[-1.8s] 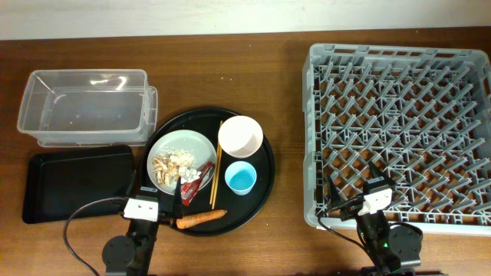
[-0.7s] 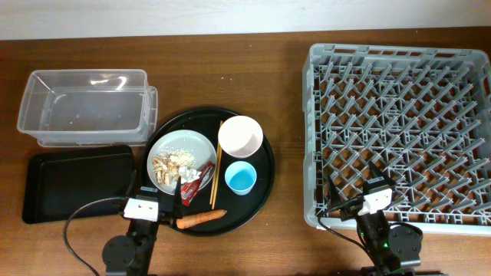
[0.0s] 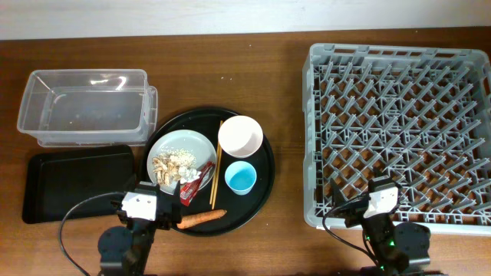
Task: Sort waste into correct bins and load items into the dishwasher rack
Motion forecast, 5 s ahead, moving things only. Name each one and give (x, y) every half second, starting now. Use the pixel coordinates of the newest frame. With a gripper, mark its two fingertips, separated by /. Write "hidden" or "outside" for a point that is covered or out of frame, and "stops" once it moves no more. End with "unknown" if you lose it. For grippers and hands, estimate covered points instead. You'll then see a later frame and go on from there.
crumpled white tissue: (189, 175) (189, 175) (190, 175) hidden (127, 121) (127, 122) (127, 122) (127, 122) hidden (128, 123) hidden
red wrapper: (195, 183) (195, 183) (195, 183) (193, 179) (192, 177) (192, 177) (193, 177) (185, 160) (163, 116) (136, 107) (128, 106)
robot's left gripper: (137, 176)/(178, 182) (142, 160)/(182, 165) (177, 176)/(199, 177) (184, 174)/(184, 174) (117, 109)/(124, 108) (141, 135)/(163, 134) (179, 179)/(199, 184) (186, 185)/(191, 187) (183, 149)/(183, 149) (116, 102)/(128, 100) (149, 130)/(172, 129)
robot's right gripper: (332, 179)/(371, 170) (330, 164)/(367, 158) (326, 168)/(362, 161) stops

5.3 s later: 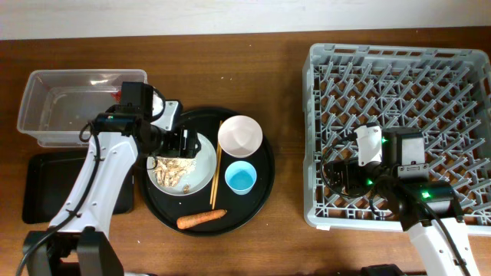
blue cup: (240, 178) (240, 178) (252, 140) (277, 131) (281, 130) (285, 130) (283, 127) (282, 126) (352, 149) (422, 172) (437, 179)
robot's left gripper: (167, 147)/(200, 148) (217, 168)/(239, 178) (236, 155)/(236, 155) (267, 126)/(267, 126) (278, 129)/(278, 130) (277, 129)/(277, 129) (276, 128)/(276, 128) (254, 119)/(260, 120) (177, 140)/(193, 140) (175, 141)/(191, 140) (173, 143)/(192, 142)
robot's right gripper: (326, 168)/(362, 162) (326, 169)/(362, 162) (335, 152)/(374, 152) (283, 151)/(293, 126) (280, 149)/(286, 129) (280, 145)/(286, 124) (281, 142)/(284, 124) (281, 137)/(287, 122) (349, 138)/(368, 138) (447, 167)/(461, 182) (425, 153)/(445, 177)

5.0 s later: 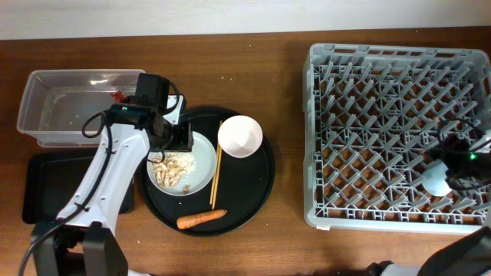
pale pink bowl: (240, 136) (241, 138) (243, 139) (311, 100) (427, 74) (461, 94) (438, 103) (428, 107) stops
robot's left gripper: (173, 143)/(192, 142) (169, 146)/(190, 146) (169, 147)/(189, 146) (169, 146)/(189, 146) (168, 147)/(189, 147) (168, 147)/(189, 146) (168, 147)/(189, 146) (153, 153)/(180, 149) (140, 156)/(166, 149) (131, 158)/(158, 148) (131, 158)/(158, 148)
robot's right gripper: (425, 153)/(445, 177) (268, 126)/(292, 117) (259, 133)/(266, 131) (307, 87)/(308, 87) outside (463, 100)/(463, 100) (426, 105)/(453, 107) (277, 122)/(303, 114) (224, 177)/(247, 175) (215, 177)/(235, 174) (215, 187)/(236, 183)

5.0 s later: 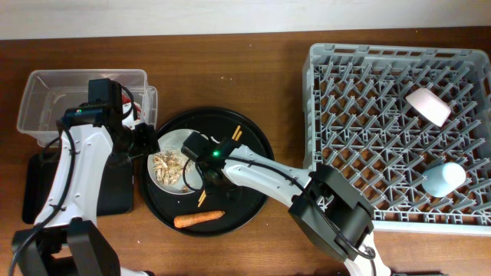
wooden chopstick: (220, 169) (222, 173) (225, 178) (230, 180) (239, 177) (260, 179) (302, 163) (329, 163) (324, 173) stops
carrot: (199, 219) (193, 217) (189, 216) (190, 216) (202, 219) (206, 225) stops
robot's right gripper: (215, 186)/(236, 183) (228, 142)/(248, 144) (234, 154)/(255, 157) (238, 161)/(250, 163) (254, 147)/(260, 147) (250, 149)/(251, 149) (302, 119)/(303, 119) (322, 122)/(336, 123) (256, 123)/(275, 123) (224, 148)/(243, 148) (225, 142)/(243, 143)

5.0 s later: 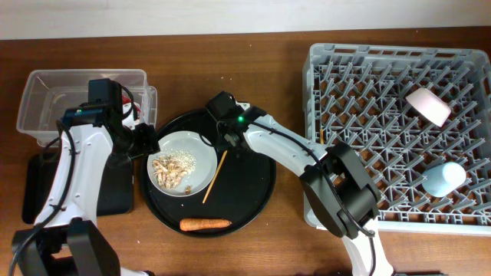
blue cup: (443, 179) (443, 179) (443, 179) (443, 179) (443, 179) hidden hidden hidden (433, 181) stops
wooden chopstick: (220, 164) (239, 172) (273, 167) (298, 156) (318, 150) (315, 153) (311, 157) stops
grey plate: (182, 164) (191, 154) (202, 156) (206, 159) (206, 159) (205, 159) (204, 159) stops
food scraps: (173, 169) (181, 158) (193, 159) (196, 163) (196, 163) (195, 163) stops
carrot: (206, 225) (197, 218) (213, 218) (222, 221) (222, 221) (221, 221) (220, 221) stops
round black tray: (209, 172) (214, 169) (226, 169) (231, 170) (231, 170) (230, 170) stops
robot's left gripper: (131, 158)/(158, 148) (131, 158)/(158, 148) (131, 158)/(158, 148) (133, 158)/(159, 148) (135, 157)/(161, 148) (135, 157)/(161, 148) (135, 158)/(161, 148) (135, 158)/(161, 148) (194, 144)/(221, 146) (226, 157)/(250, 163) (236, 164)/(236, 164)
robot's right gripper: (226, 142)/(243, 143) (242, 153)/(257, 153) (269, 144)/(269, 144) (331, 112)/(331, 112) (322, 117)/(331, 117) (319, 141)/(329, 142) (307, 155)/(320, 157) (322, 125)/(336, 127) (372, 144)/(394, 148) (367, 165)/(389, 170) (367, 164)/(389, 169)

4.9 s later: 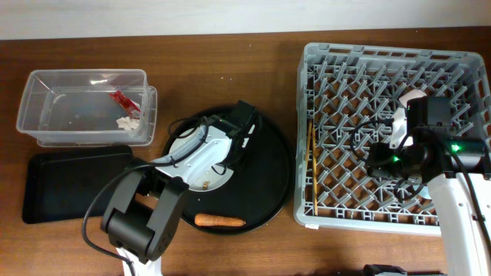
crumpled white tissue: (128, 123) (127, 123) (121, 119) (116, 111) (115, 112) hidden hidden (115, 112) stops
red wrapper: (126, 103) (125, 103) (118, 100) (109, 93) stops
grey plate: (202, 159) (189, 151) (143, 151) (108, 154) (108, 156) (177, 117) (246, 86) (312, 91) (333, 99) (326, 107) (324, 109)
food scraps: (193, 163) (190, 153) hidden (102, 169) (101, 180) stops
clear plastic bin: (87, 107) (86, 107) (81, 105) (74, 100) stops
robot's left gripper: (235, 163)/(239, 165) (229, 161)/(229, 161) (174, 145)/(174, 145) (131, 140)/(131, 140) (106, 141)/(106, 141) (114, 140)/(114, 140) (269, 93)/(269, 93) (350, 100)/(350, 100) (342, 113)/(342, 113) (315, 107)/(326, 111) (227, 132)/(261, 137)
robot's right gripper: (367, 165)/(389, 169) (367, 165)/(389, 169) (367, 165)/(389, 169) (367, 165)/(389, 169) (367, 164)/(389, 169) (367, 163)/(389, 168) (393, 176)/(415, 186) (404, 179)/(426, 192) stops

